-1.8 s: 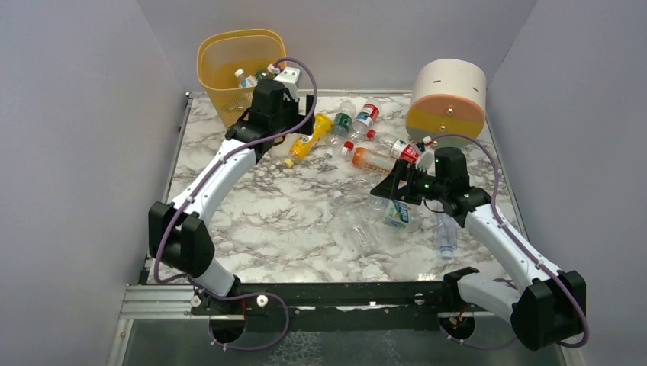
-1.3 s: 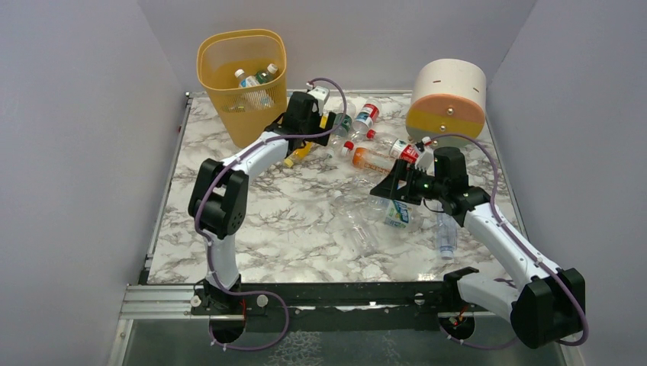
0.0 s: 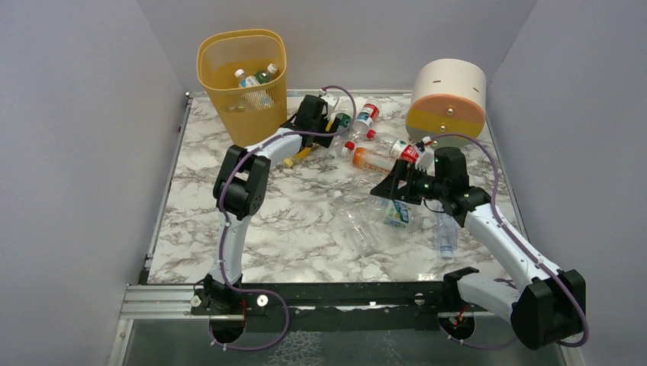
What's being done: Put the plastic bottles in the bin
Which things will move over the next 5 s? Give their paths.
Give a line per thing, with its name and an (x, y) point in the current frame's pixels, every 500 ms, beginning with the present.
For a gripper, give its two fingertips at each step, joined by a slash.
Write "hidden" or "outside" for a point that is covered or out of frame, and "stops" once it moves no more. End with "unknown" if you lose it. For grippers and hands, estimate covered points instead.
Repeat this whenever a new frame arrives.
yellow drink bottle: (308, 139) (311, 141) (311, 124) (311, 90) (279, 42) (230, 32) (227, 55) (227, 86) (226, 95) stops
left gripper: (333, 131)/(316, 122) (330, 134)/(315, 125) (330, 112)/(314, 104) (327, 77)/(312, 69) (291, 32)/(273, 23) (243, 20)/(223, 13) (241, 39)/(220, 32) (250, 65)/(222, 52) (283, 118)/(252, 94) (325, 185)/(302, 153) (340, 206)/(321, 173)

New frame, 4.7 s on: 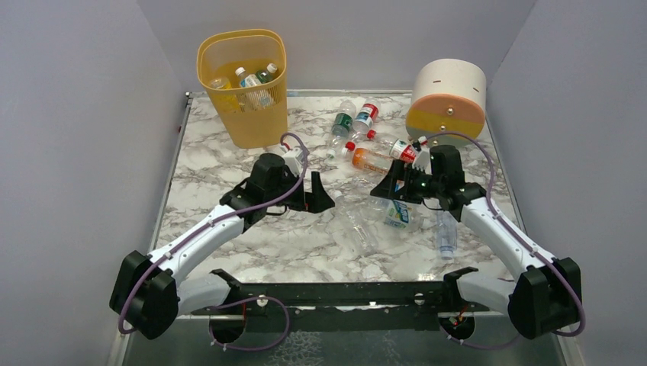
clear unlabelled bottle: (355, 223) (355, 223) (355, 223) (355, 223) (355, 223) (355, 223) (355, 223) (354, 214) (352, 201) (348, 197) (344, 193)
left gripper: (335, 204)/(316, 172) (343, 206)/(324, 174) (344, 206)/(327, 172) (344, 197)/(327, 165) (343, 194)/(326, 163) (341, 195)/(324, 164) (339, 195)/(322, 164) (338, 192)/(319, 162) (333, 188)/(310, 159) (331, 188)/(303, 158) (329, 184)/(296, 157)
right gripper: (370, 193)/(394, 160) (370, 197)/(390, 164) (371, 197)/(390, 164) (372, 198)/(393, 165) (366, 209)/(382, 176) (357, 227)/(364, 192) (353, 236)/(356, 201) (351, 231)/(356, 195) (347, 221)/(356, 186) stops

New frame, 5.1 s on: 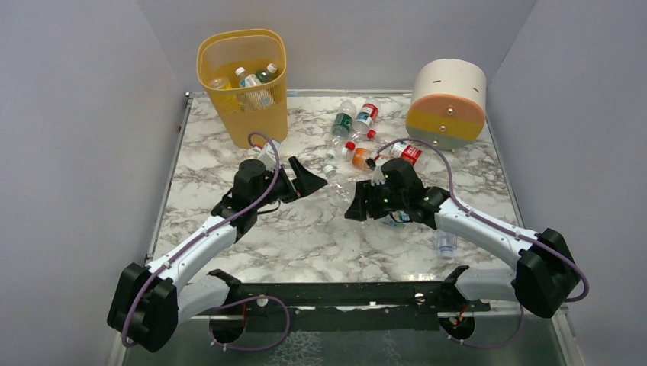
clear unlabelled bottle: (343, 192) (334, 183) (328, 180) (326, 177) (324, 174) (324, 172) (327, 161) (305, 94) (266, 47) (246, 45) (257, 77)
left gripper: (328, 182)/(293, 157) (328, 178)/(291, 154) (328, 173)/(292, 152) (328, 172)/(291, 152) (327, 171)/(289, 152) (327, 169)/(291, 149) (330, 154)/(294, 133) (309, 85)/(269, 66) (265, 33)/(226, 18) (238, 21)/(203, 8) (244, 37)/(212, 22)
right gripper: (345, 216)/(357, 182) (336, 207)/(353, 174) (329, 203)/(348, 169) (325, 201)/(344, 166) (322, 199)/(341, 164) (326, 198)/(346, 163) (339, 191)/(360, 158) (347, 193)/(369, 161) (349, 196)/(371, 165) stops

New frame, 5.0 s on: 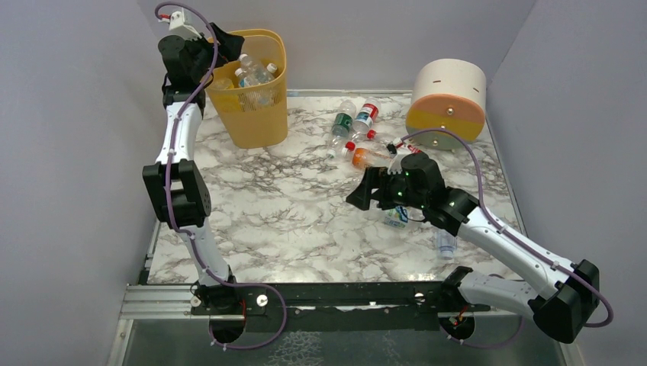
clear bottle with blue, green and white label: (394, 214) (394, 214) (394, 214) (393, 217) (390, 224) (385, 231) (378, 241) (370, 246) (361, 249) (357, 253) (354, 253)
left gripper: (245, 38)/(212, 23) (254, 67)/(211, 49) (299, 131)/(264, 105) (301, 143)/(267, 116) (301, 145)/(268, 117) (301, 146)/(269, 118) (300, 146)/(269, 119) (300, 148)/(269, 120) (299, 151)/(268, 122) (298, 152)/(267, 123) (299, 160)/(265, 132)
right gripper: (346, 200)/(367, 168) (343, 192)/(358, 160) (362, 192)/(366, 158) (368, 206)/(370, 172) (366, 215)/(369, 180) (360, 221)/(363, 186) (350, 226)/(352, 193) (343, 229)/(343, 195) (337, 230)/(336, 196) (339, 247)/(332, 212) (342, 254)/(331, 219)

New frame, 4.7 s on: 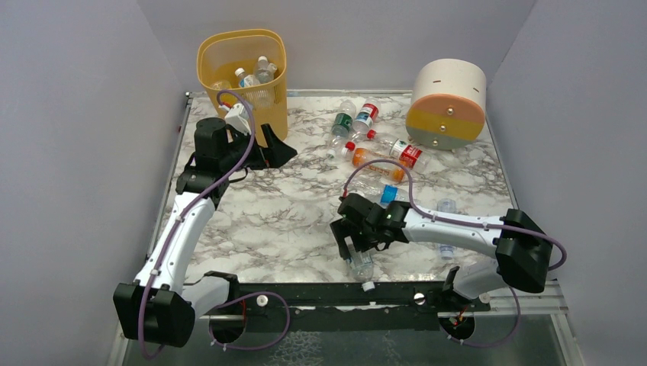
clear bottle with blue, green and white label: (357, 255) (353, 251) (334, 225) (321, 215) (311, 206) (309, 204) (309, 203) (309, 198) (309, 161) (279, 79) (251, 51)
left gripper: (297, 153)/(266, 123) (301, 166)/(265, 138) (302, 171)/(261, 146) (305, 175)/(266, 149) (306, 178)/(272, 152) (304, 179)/(278, 154) (304, 179)/(279, 154) (305, 175)/(281, 148) (311, 141)/(285, 114) (279, 59)/(245, 35) (249, 33)/(216, 14)
right gripper: (343, 258)/(331, 223) (341, 251)/(332, 217) (323, 231)/(325, 193) (311, 217)/(314, 180) (302, 208)/(305, 171) (300, 206)/(303, 170) (300, 205)/(302, 169) (297, 201)/(303, 166) (318, 196)/(330, 163) (337, 200)/(350, 169) (339, 205)/(352, 174)

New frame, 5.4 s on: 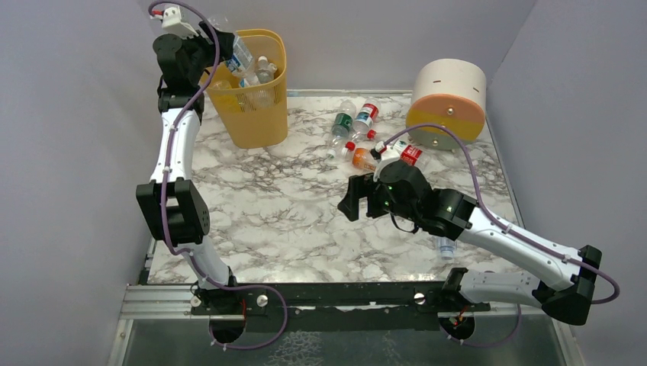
clear bottle with blue, green and white label: (236, 54) (237, 65) (239, 77) stops
clear bottle with bright blue label: hidden hidden (388, 195) (388, 195) (386, 195) (381, 198) (368, 206) (358, 213) (356, 215) stops
left gripper: (235, 36)/(205, 21) (238, 45)/(210, 25) (242, 53)/(215, 28) (268, 93)/(235, 68) (281, 115)/(250, 89) (286, 124)/(256, 97) (287, 131)/(256, 102) (289, 158)/(256, 130) (294, 188)/(254, 163) stops
right gripper: (339, 207)/(351, 177) (342, 199)/(353, 167) (351, 187)/(359, 153) (362, 186)/(364, 151) (361, 186)/(359, 153) (356, 192)/(352, 159) (347, 201)/(344, 169) (337, 200)/(339, 167) (326, 191)/(337, 155) (332, 197)/(339, 161) (343, 206)/(343, 172)

